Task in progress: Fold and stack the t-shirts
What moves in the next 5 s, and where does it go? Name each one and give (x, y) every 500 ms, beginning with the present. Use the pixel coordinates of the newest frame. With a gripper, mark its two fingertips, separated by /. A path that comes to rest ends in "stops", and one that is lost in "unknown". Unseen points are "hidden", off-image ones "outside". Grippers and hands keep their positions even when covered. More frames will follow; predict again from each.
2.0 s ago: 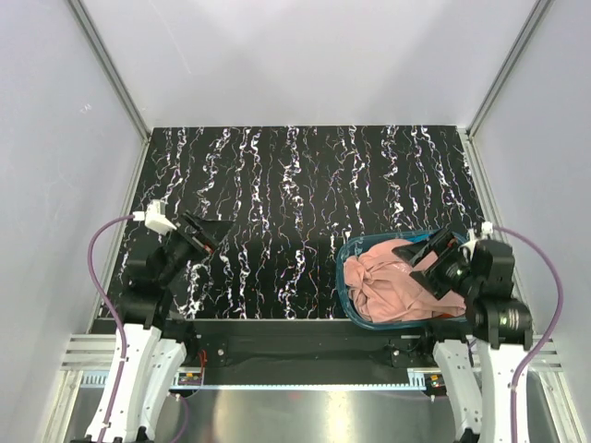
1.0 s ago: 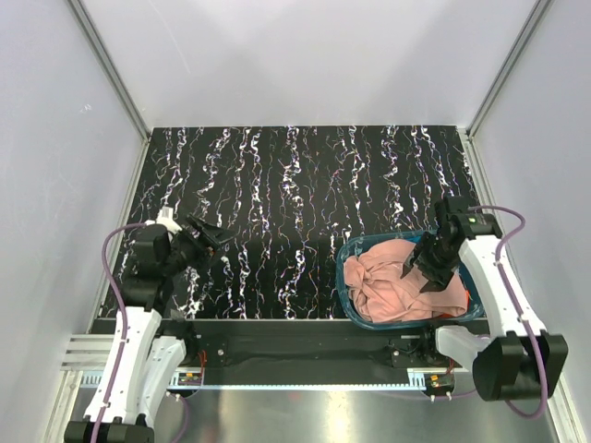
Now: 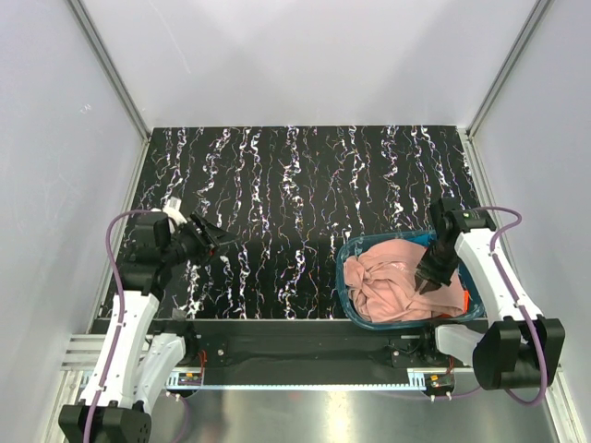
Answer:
pink t-shirt: (402, 282) (404, 272) (413, 182) (425, 128) (386, 126) (305, 173) (305, 173) (305, 173) (305, 173) (306, 175) (277, 211)
robot's left gripper: (228, 247)/(237, 236) (230, 239)/(239, 231) (237, 243)/(247, 237) (229, 256)/(240, 253) (218, 257)/(234, 253) (225, 232)/(242, 221) (233, 201)/(251, 188) (231, 201)/(246, 192) (233, 196)/(233, 196) (223, 183)/(223, 183) (190, 184)/(190, 184)
robot's right gripper: (418, 290)/(421, 292) (434, 197)/(434, 197) (461, 69)/(461, 69) outside (294, 53)/(295, 53) (292, 173)/(311, 180) (355, 195)/(379, 200) (369, 206)/(391, 213) (373, 213)/(383, 216) (382, 204)/(382, 204) (373, 187)/(373, 187)

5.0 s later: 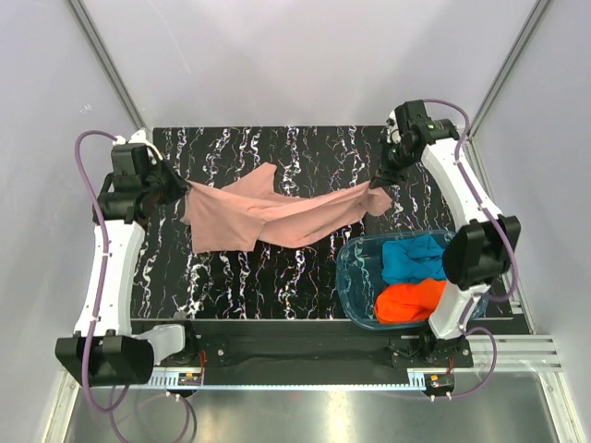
pink t-shirt: (275, 213) (273, 211) (273, 211) (273, 211) (273, 211) (274, 211) (275, 210) (275, 210) (275, 210) (278, 206) (277, 171)
robot's left gripper: (189, 185)/(189, 185) (184, 168)/(194, 161) (191, 217)/(204, 207) (194, 229)/(207, 219) (190, 226)/(211, 207) (200, 241)/(207, 234) (196, 243)/(206, 234) (199, 245)/(205, 239) (202, 239)/(202, 239) (196, 219)/(196, 219) (161, 130)/(161, 130)
robot's right gripper: (371, 186)/(371, 186) (337, 162)/(346, 167) (354, 180)/(366, 183) (353, 186)/(361, 187) (353, 189)/(356, 190) (354, 185)/(354, 185) (356, 186)/(356, 186) (356, 186)/(356, 186) (356, 186)/(356, 186) (358, 178)/(358, 178) (386, 99)/(386, 99)

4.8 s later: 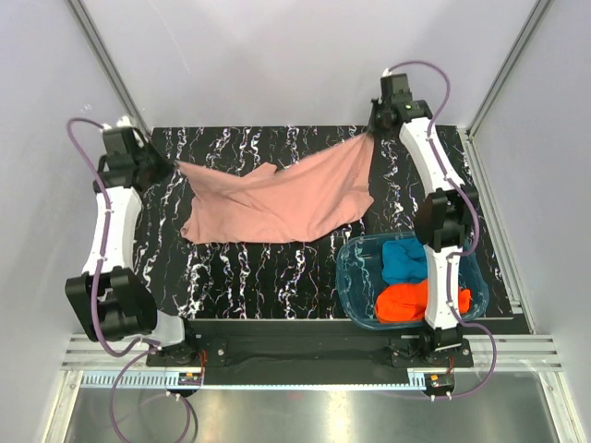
pink t-shirt: (282, 199) (269, 127) (253, 132) (236, 136) (209, 77) (150, 111) (212, 192) (251, 240) (250, 231) stops
robot's left gripper: (176, 165)/(176, 165) (120, 76)/(120, 76) (30, 5)/(30, 5) outside outside outside (6, 63)/(6, 63) (134, 154)/(134, 154) (147, 161)/(147, 161) (149, 148)/(149, 148) (161, 151)/(161, 151)
robot's right gripper: (372, 135)/(372, 135) (418, 43)/(418, 43) (432, 15)/(432, 15) (379, 2)/(379, 2) (369, 14)/(369, 14) (373, 36)/(373, 36) (375, 59)/(375, 59) (323, 128)/(323, 128) (316, 116)/(316, 116) (332, 115)/(332, 115) (331, 121)/(331, 121)

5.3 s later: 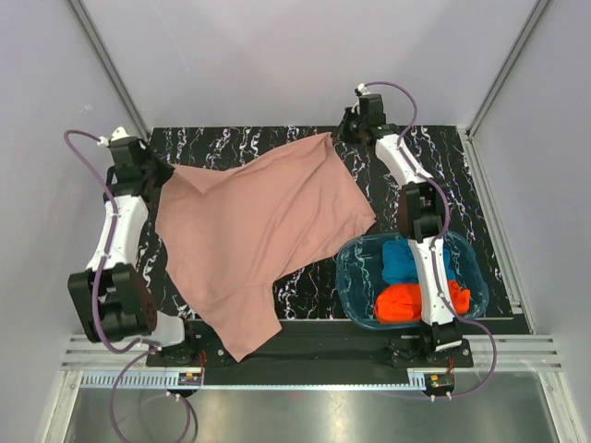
pink t-shirt: (254, 233) (256, 238) (258, 245) (259, 246) (259, 246) (259, 246) (259, 246) (259, 246) (259, 246) (254, 234) (250, 219)
robot's left gripper: (171, 167)/(171, 167) (172, 185)/(172, 185) (178, 212)/(178, 212) (186, 240)/(186, 240) (179, 238)/(187, 230) (183, 232)/(184, 231) (183, 235)/(186, 231) (183, 238)/(187, 233) (194, 250)/(202, 242) (196, 227)/(202, 218) (187, 187)/(197, 176)
robot's right gripper: (333, 136)/(333, 136) (345, 148)/(345, 148) (349, 164)/(349, 164) (352, 184)/(354, 184) (347, 156)/(356, 161) (338, 158)/(345, 164) (338, 163)/(344, 168) (346, 152)/(346, 152) (339, 163)/(346, 167) (329, 204)/(338, 206) (310, 186)/(320, 188)

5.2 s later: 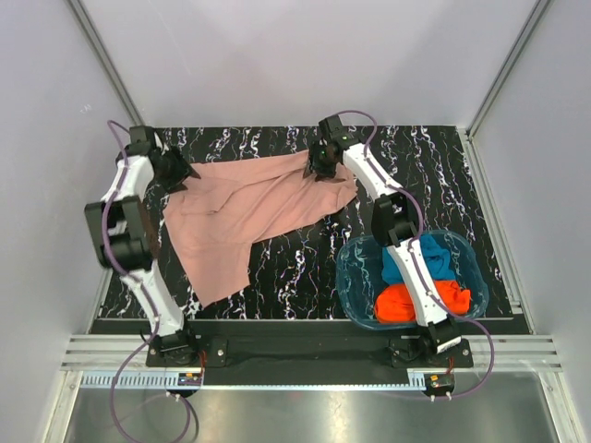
robot's left gripper: (187, 187)/(199, 176) (192, 237)/(204, 229) (195, 255)/(207, 245) (195, 260)/(207, 249) (191, 269)/(201, 257) (189, 281)/(199, 265) (187, 283)/(198, 265) (188, 287)/(197, 271) (196, 305)/(207, 291) (206, 302)/(207, 301) (205, 290)/(205, 290)
robot's right gripper: (305, 177)/(316, 180) (339, 183)/(351, 185) (353, 199)/(362, 202) (349, 199)/(357, 202) (350, 199)/(351, 200) (347, 198)/(355, 201) (351, 198)/(351, 198) (355, 193)/(355, 193) (355, 183)/(355, 183) (354, 183)/(354, 183) (353, 189)/(353, 189)

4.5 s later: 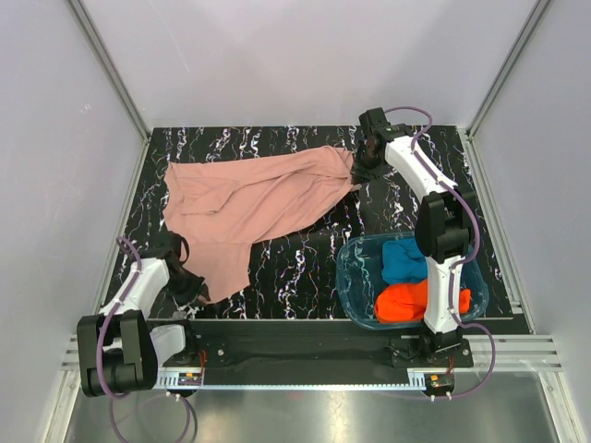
pink t-shirt: (248, 209) (249, 209) (250, 209) (249, 167) (247, 134) (246, 142) (235, 142) (202, 83) (206, 106) (226, 165) (234, 194)
robot's left gripper: (205, 304)/(207, 300) (205, 290)/(205, 290) (204, 287)/(204, 287) (181, 172)/(181, 172) (107, 31)/(107, 31) outside outside outside (107, 96)/(107, 96) (131, 181)/(131, 181) (145, 213)/(145, 213)
robot's right gripper: (354, 183)/(354, 183) (353, 189)/(353, 189) (354, 210)/(354, 210) (352, 151)/(352, 151) (368, 78)/(368, 78) (418, 24)/(418, 24) (373, 16)/(373, 16) (367, 1)/(367, 1) (343, 122)/(343, 122) (334, 178)/(334, 178) (337, 205)/(337, 205)

